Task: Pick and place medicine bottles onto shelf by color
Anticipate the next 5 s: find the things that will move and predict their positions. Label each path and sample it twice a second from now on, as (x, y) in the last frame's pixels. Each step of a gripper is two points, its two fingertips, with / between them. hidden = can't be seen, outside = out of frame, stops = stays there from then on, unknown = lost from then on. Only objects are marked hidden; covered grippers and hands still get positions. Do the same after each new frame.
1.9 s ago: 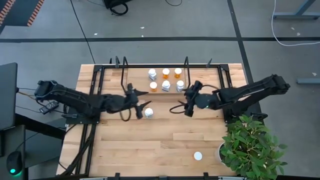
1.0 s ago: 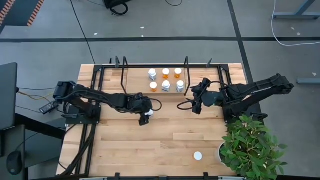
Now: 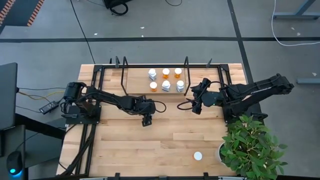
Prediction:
robot's left gripper: (149, 107)/(152, 116) (147, 106)/(148, 111) (141, 90)/(143, 95) (138, 73)/(141, 77) (137, 70)/(141, 74) (137, 72)/(141, 77) (137, 72)/(141, 77) (136, 71)/(143, 78) (138, 69)/(144, 77) (137, 65)/(143, 74) (135, 89)/(138, 99)

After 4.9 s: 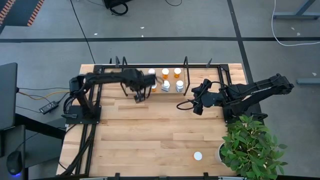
robot's left gripper: (135, 84)/(139, 94) (132, 97)/(134, 107) (132, 92)/(135, 100) (134, 95)/(136, 102) (136, 103)/(138, 109) (138, 111)/(140, 116) (140, 115)/(142, 120) (142, 115)/(143, 120) (143, 116)/(145, 120) (148, 119)/(149, 123) (165, 126)/(165, 134)
robot's right gripper: (188, 100)/(192, 90) (188, 100)/(192, 90) (188, 100)/(192, 90) (188, 100)/(192, 90) (187, 113)/(188, 103) (184, 102)/(185, 97) (185, 91)/(185, 91) (186, 87)/(186, 87) (187, 85)/(187, 85) (185, 90)/(185, 89) (188, 103)/(189, 98)

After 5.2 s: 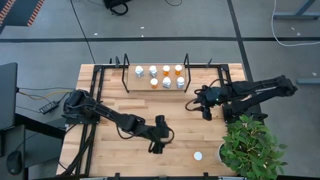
robot's left gripper: (171, 130)/(171, 142) (170, 131)/(169, 142) (160, 123)/(161, 132) (155, 121)/(156, 130) (155, 123)/(156, 131) (155, 124)/(156, 132) (155, 124)/(156, 132) (155, 124)/(156, 132) (155, 124)/(156, 132) (153, 126)/(154, 134) (147, 124)/(148, 132)
robot's right gripper: (192, 109)/(193, 103) (198, 122)/(198, 117) (193, 147)/(191, 139) (196, 160)/(193, 148) (197, 162)/(195, 149) (197, 163)/(195, 150) (197, 162)/(195, 149) (197, 160)/(196, 151) (197, 159)/(195, 151) (189, 154)/(187, 146) (172, 138)/(171, 130)

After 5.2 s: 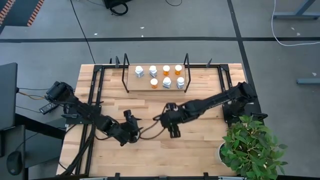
robot's left gripper: (142, 120)/(144, 128) (135, 116)/(137, 122) (133, 118)/(135, 124) (133, 121)/(135, 127) (134, 121)/(135, 127) (134, 117)/(136, 124) (143, 107)/(147, 116) (148, 99)/(151, 109) (150, 101)/(152, 111) stops
robot's right gripper: (167, 128)/(166, 120) (158, 115)/(158, 107) (149, 107)/(149, 100) (148, 106)/(148, 99) (149, 109)/(148, 102) (149, 109)/(148, 100) (163, 106)/(162, 95) (184, 114)/(184, 104) (187, 111)/(188, 100) (190, 108)/(191, 98) (190, 109)/(191, 98)

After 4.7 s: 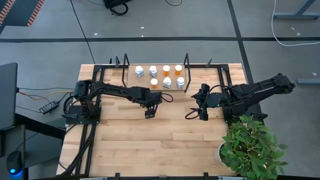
orange bottle with white cap: hidden hidden hidden hidden hidden (142, 109) hidden hidden hidden (128, 115) (132, 111)
robot's left gripper: (151, 101)/(153, 111) (151, 101)/(153, 110) (151, 102)/(152, 109) (146, 100)/(148, 107) (140, 86)/(142, 93) (138, 83)/(141, 88) (139, 112)/(137, 119) (132, 113)/(127, 120) (125, 110)/(120, 118) (131, 113)/(127, 120) (131, 111)/(129, 116)

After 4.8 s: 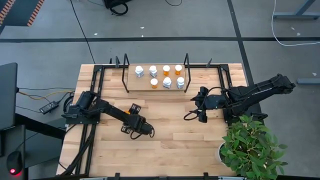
orange bottle with white cap: (129, 114) (137, 108) (144, 102) (141, 95) (139, 87) (138, 84) stops
robot's left gripper: (131, 112)/(129, 118) (135, 108)/(134, 114) (141, 98)/(145, 103) (137, 88)/(142, 90) (137, 84)/(142, 86) (136, 81)/(141, 83) (135, 81)/(142, 82) stops

